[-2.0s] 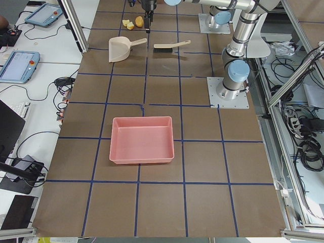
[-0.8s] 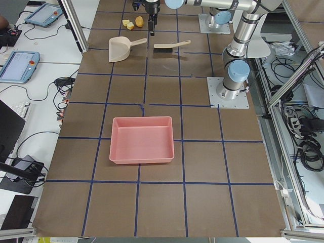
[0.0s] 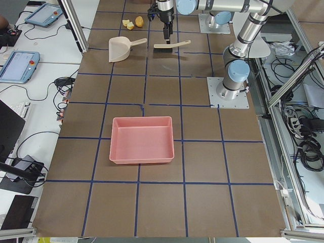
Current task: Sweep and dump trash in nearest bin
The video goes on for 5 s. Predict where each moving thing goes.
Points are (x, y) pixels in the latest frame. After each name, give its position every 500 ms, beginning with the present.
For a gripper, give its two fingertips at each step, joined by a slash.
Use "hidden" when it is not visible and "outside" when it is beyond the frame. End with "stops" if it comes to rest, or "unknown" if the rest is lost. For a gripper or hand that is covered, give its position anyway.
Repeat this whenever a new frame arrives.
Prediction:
robot's left gripper: (169, 44)/(171, 35) (184, 36)/(188, 28) (183, 33)/(183, 28) (187, 34)/(185, 27) (184, 42)/(185, 35) (182, 47)/(183, 39) (182, 46)/(182, 39) (183, 48)/(183, 41) (184, 48)/(184, 43) stops

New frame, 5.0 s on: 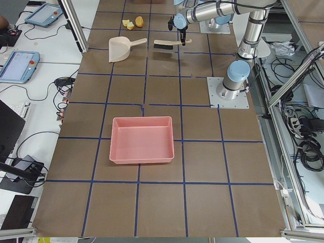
beige hand brush: (169, 44) (164, 38) (159, 32) (153, 29) (148, 30) stops
robot's left gripper: (184, 45)/(184, 43) (183, 41)/(183, 39) (177, 32)/(177, 30) (171, 30)/(172, 27) (169, 33)/(169, 31) (168, 36)/(169, 33) (170, 35)/(170, 32) stops
robot's right gripper: outside (145, 0)/outside (146, 2)/outside (146, 11)/(144, 5) (144, 27)/(142, 20) (144, 40)/(142, 32) (143, 44)/(142, 36) (143, 47)/(141, 39) (141, 47)/(140, 40) stops

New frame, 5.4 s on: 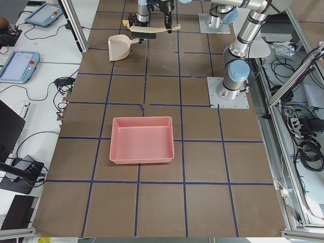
beige hand brush: (150, 31) (151, 31) (151, 31) (151, 31) (150, 29) (150, 28) (149, 27) (148, 25) stops
beige dustpan: (121, 47) (120, 36) (119, 24) (120, 15) (127, 11) (133, 7) (139, 4) (138, 6) (137, 8) (137, 10) (137, 10)
robot's left gripper: (170, 33)/(171, 30) (170, 33)/(171, 30) (171, 33)/(171, 30) (171, 33)/(171, 30) (171, 33)/(171, 30) (171, 33)/(171, 30) (167, 27)/(167, 25) (164, 22)/(163, 20) (160, 16)/(159, 14) stops
robot's right gripper: (141, 43)/(140, 40) (140, 37)/(140, 34) (138, 21)/(137, 19) (138, 2)/outside outside outside outside outside outside outside outside

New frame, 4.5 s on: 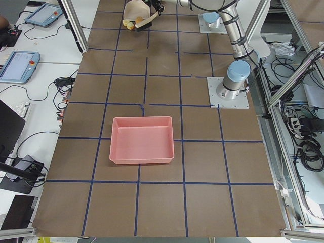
beige hand brush: (146, 23) (147, 24) (147, 25) (148, 24) (148, 23) (148, 21) (147, 18) (147, 19) (146, 19) (143, 20) (139, 20)
orange potato-shaped lump: (139, 21) (139, 21) (139, 21) (139, 21) (139, 20) (135, 18) (131, 16) stops
robot's left gripper: (160, 15)/(158, 14) (162, 16)/(160, 14) (163, 18)/(161, 16) (163, 19)/(162, 17) (163, 19)/(162, 17) (162, 19)/(162, 17) (161, 21)/(162, 19) (163, 17)/(163, 15) (159, 20)/(159, 17) (148, 23)/(147, 21) (148, 23)/(148, 21)

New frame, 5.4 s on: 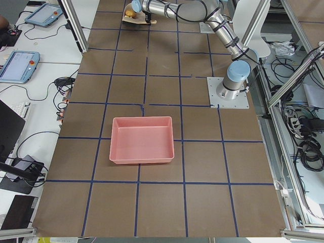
beige hand brush: (137, 21) (138, 19) (139, 18) (139, 19) (138, 20) (146, 29) (157, 40) (163, 47) stops
orange potato-shaped lump: (131, 14) (135, 11) (139, 9) (139, 10) (139, 10) hidden hidden hidden hidden hidden hidden
robot's left gripper: (150, 25)/(151, 23) (150, 25)/(152, 23) (149, 26)/(151, 24) (152, 23)/(154, 21) (152, 24)/(153, 22) (166, 32)/(166, 29) (180, 44)/(180, 42) (180, 48)/(180, 46) stops

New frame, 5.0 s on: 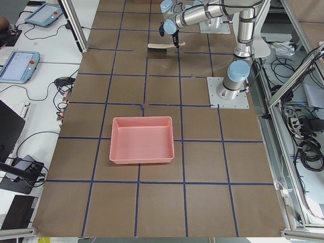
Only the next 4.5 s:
robot's left gripper: (178, 48)/(178, 45) (178, 50)/(177, 43) (172, 44)/(173, 36) (162, 39)/(164, 29) (155, 39)/(160, 29) (155, 33)/(159, 24) (155, 31)/(160, 23) (156, 30)/(159, 22) (155, 30)/(157, 21) (155, 31)/(155, 21)
robot's right gripper: outside outside outside outside outside outside outside outside outside (140, 8)/(138, 6)

